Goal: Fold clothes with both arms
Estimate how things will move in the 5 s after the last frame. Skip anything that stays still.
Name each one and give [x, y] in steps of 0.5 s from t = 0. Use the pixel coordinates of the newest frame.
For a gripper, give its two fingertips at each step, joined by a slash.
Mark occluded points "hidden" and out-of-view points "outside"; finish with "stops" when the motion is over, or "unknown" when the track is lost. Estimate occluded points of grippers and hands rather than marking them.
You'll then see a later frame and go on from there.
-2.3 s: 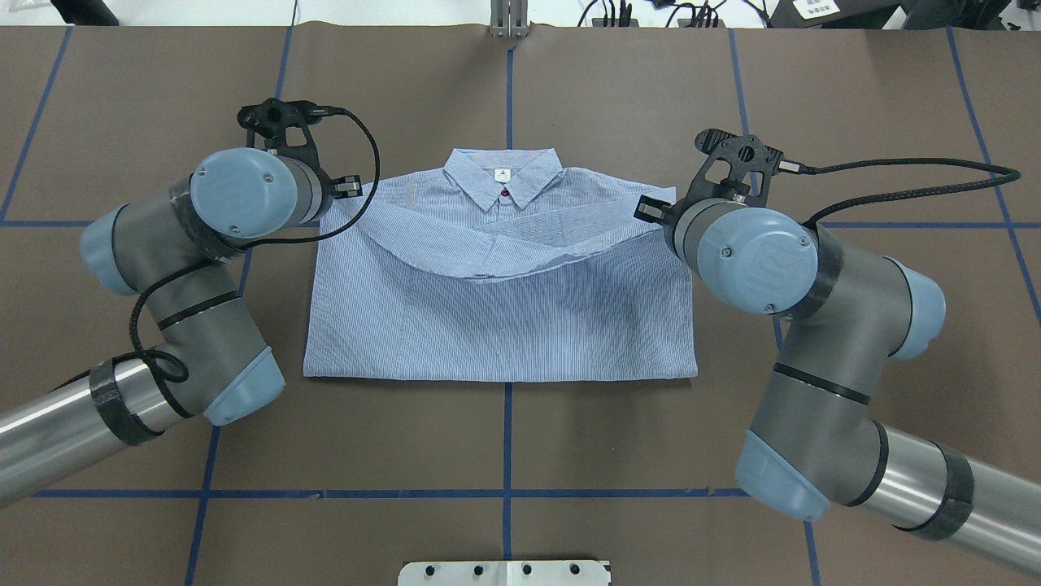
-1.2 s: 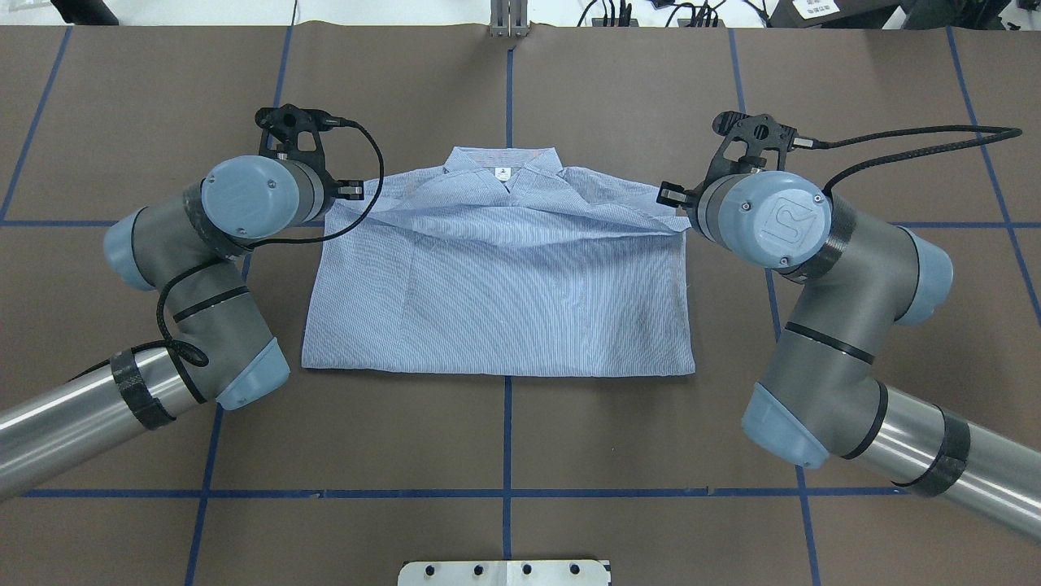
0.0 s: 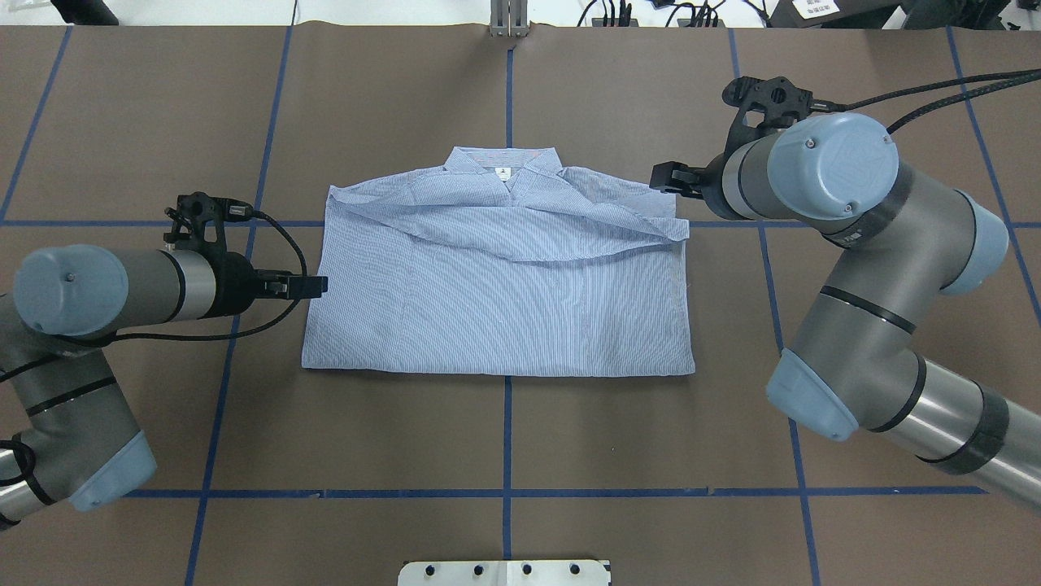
light blue striped shirt: [499, 270] [499, 270] [499, 270] [495, 272] [473, 273] [431, 249] [421, 235] stops
robot's left gripper: [275, 277]/[326, 284] [305, 324]/[348, 328] [314, 339]/[345, 342] [305, 348]/[309, 349] [267, 314]/[267, 314] [251, 169]/[252, 169] [303, 89]/[304, 89] [288, 83]/[324, 92] [264, 102]/[317, 113] [266, 108]/[319, 116] [267, 110]/[320, 118]
robot's right gripper: [666, 187]/[730, 200] [666, 186]/[730, 200] [666, 187]/[730, 200] [666, 186]/[730, 200] [663, 187]/[727, 201] [656, 192]/[720, 206] [637, 204]/[700, 220] [578, 239]/[640, 262] [540, 295]/[592, 324] [532, 313]/[566, 337] [537, 319]/[564, 339]

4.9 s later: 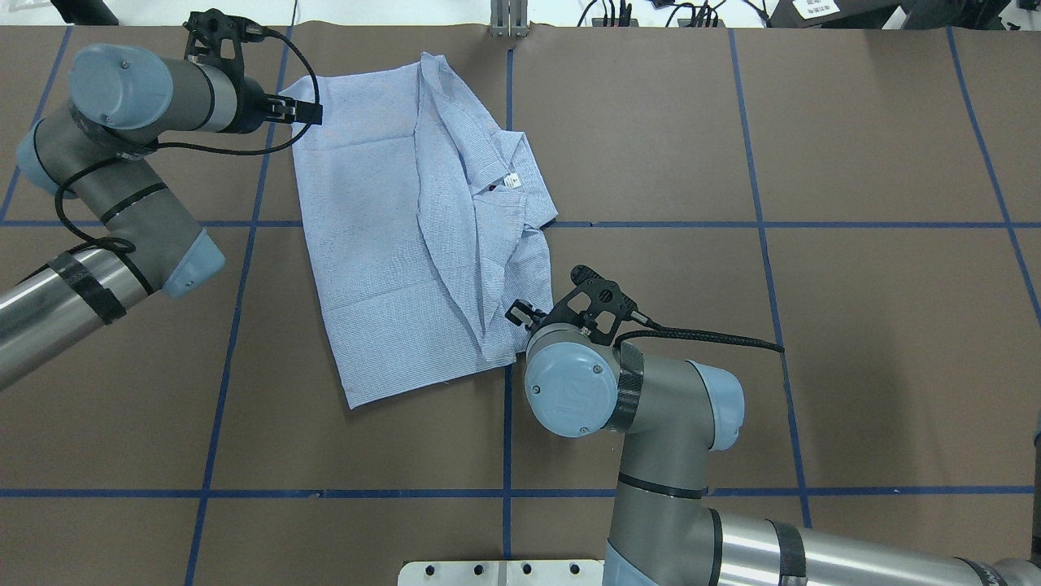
light blue striped shirt: [421, 231] [421, 231] [421, 231] [423, 231] [440, 243] [469, 286] [481, 305] stops
robot's left gripper: [267, 110]/[320, 118] [268, 110]/[320, 118] [267, 110]/[320, 118] [268, 110]/[320, 118] [269, 108]/[322, 116] [272, 111]/[324, 119] [275, 113]/[327, 121] [279, 115]/[331, 122] [255, 151]/[308, 160] [190, 189]/[246, 201] [128, 212]/[185, 234]
robot's right gripper: [537, 319]/[564, 338] [542, 322]/[567, 340] [543, 327]/[563, 341] [544, 333]/[546, 334] [575, 333]/[575, 334] [601, 394]/[602, 394] [599, 433]/[610, 438] [578, 360]/[641, 376] [562, 284]/[633, 295] [537, 254]/[608, 249] [532, 267]/[598, 251]

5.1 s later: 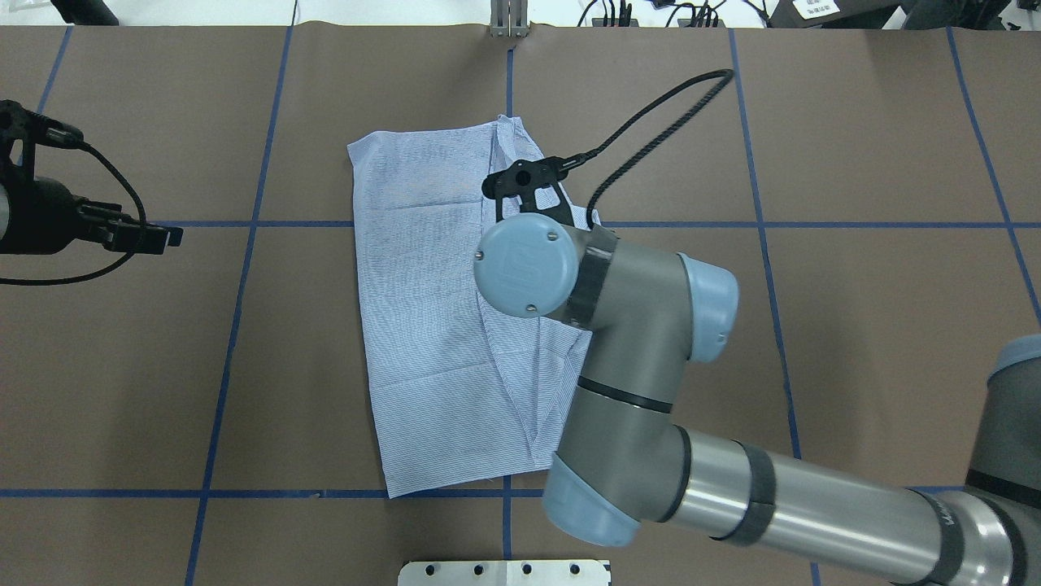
robot's right gripper: [523, 266]/[586, 249] [464, 268]/[517, 242] [451, 298]/[496, 266] [471, 314]/[512, 278] [476, 324]/[516, 288] [488, 324]/[526, 288] [509, 313]/[547, 276] [601, 277]/[641, 239] [660, 244]/[705, 200] [541, 252]/[592, 218] [495, 295]/[539, 265]

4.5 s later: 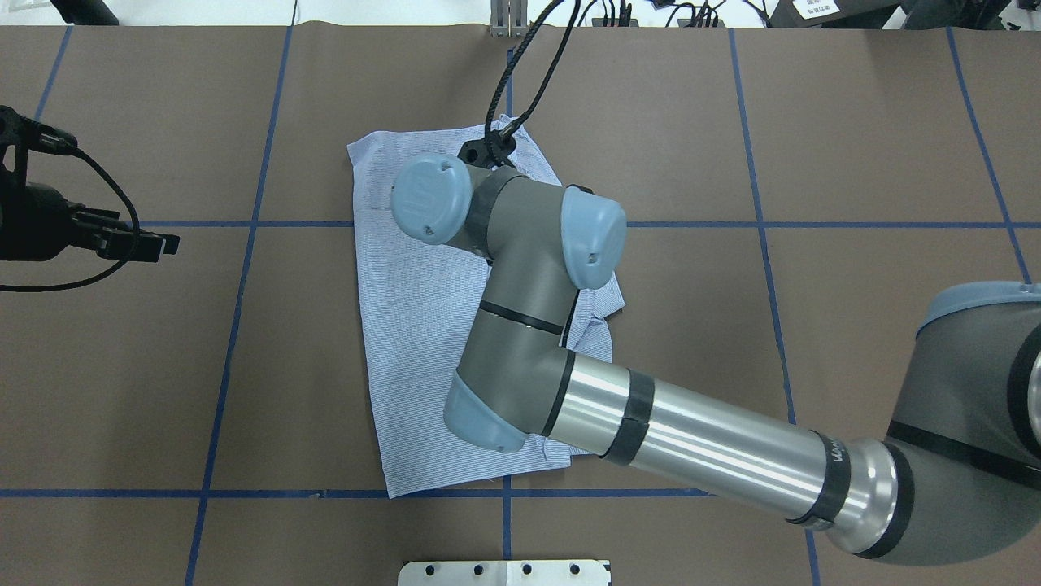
robot's left gripper: [120, 221]/[176, 244] [120, 221]/[176, 244] [120, 221]/[176, 244] [120, 221]/[175, 244] [120, 221]/[176, 245] [121, 220]/[176, 244] [121, 219]/[176, 243] [122, 219]/[177, 243] [123, 219]/[178, 242] [125, 216]/[181, 239] [145, 233]/[202, 239]
robot's right gripper: [536, 255]/[587, 221] [493, 297]/[538, 267] [491, 310]/[531, 281] [485, 314]/[524, 288] [486, 317]/[521, 297] [500, 310]/[508, 305] [501, 299]/[502, 299] [560, 281]/[560, 280] [621, 290]/[621, 289] [591, 266]/[634, 248] [602, 258]/[671, 243]

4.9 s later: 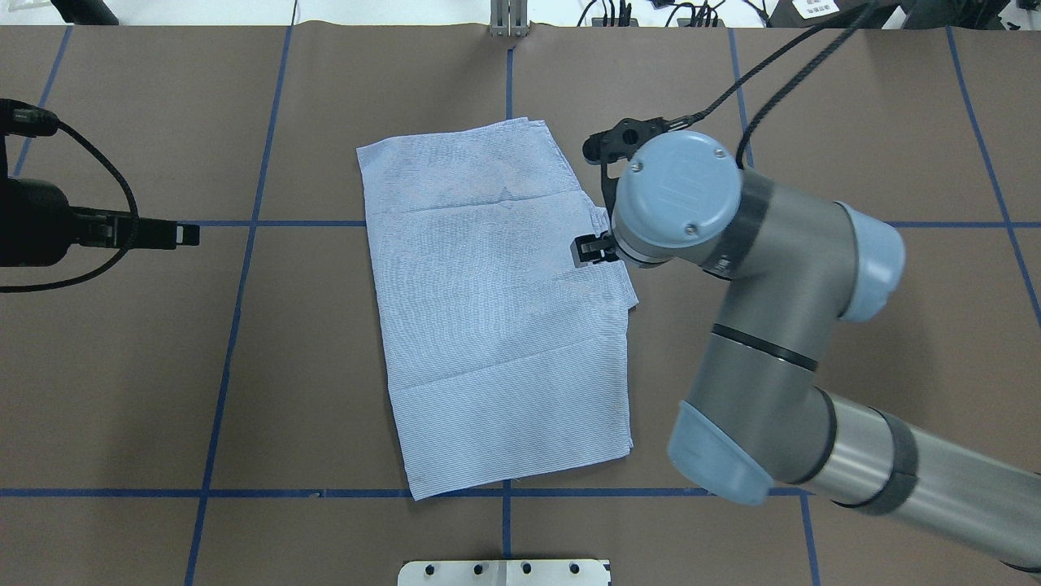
robot's left gripper: [140, 227]/[197, 236] [200, 290]/[256, 280] [273, 373]/[328, 350] [353, 432]/[407, 404] [377, 462]/[419, 437] [391, 477]/[420, 460] [407, 491]/[436, 475] [414, 485]/[439, 472] [418, 481]/[433, 473] [425, 476]/[425, 476] [426, 476]/[426, 476]
robot's right gripper: [597, 256]/[665, 240] [617, 274]/[684, 277] [622, 284]/[687, 295] [613, 294]/[678, 305] [611, 298]/[676, 308] [611, 298]/[675, 309] [610, 300]/[675, 311] [609, 302]/[674, 312] [606, 310]/[670, 319] [595, 344]/[655, 358] [584, 401]/[623, 422]

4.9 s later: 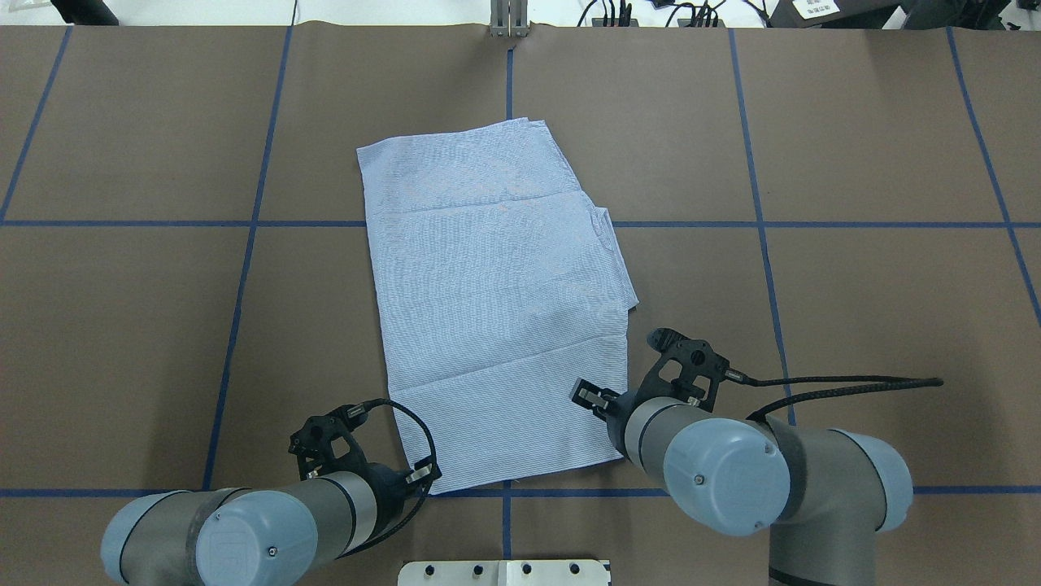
robot's right gripper: [585, 394]/[625, 414] [581, 431]/[618, 455] [570, 428]/[605, 453] [568, 433]/[604, 458] [568, 435]/[603, 460] [558, 434]/[591, 457] [559, 434]/[592, 457] [562, 436]/[590, 455] [561, 439]/[578, 451] [572, 431]/[578, 436] [574, 419]/[610, 444]

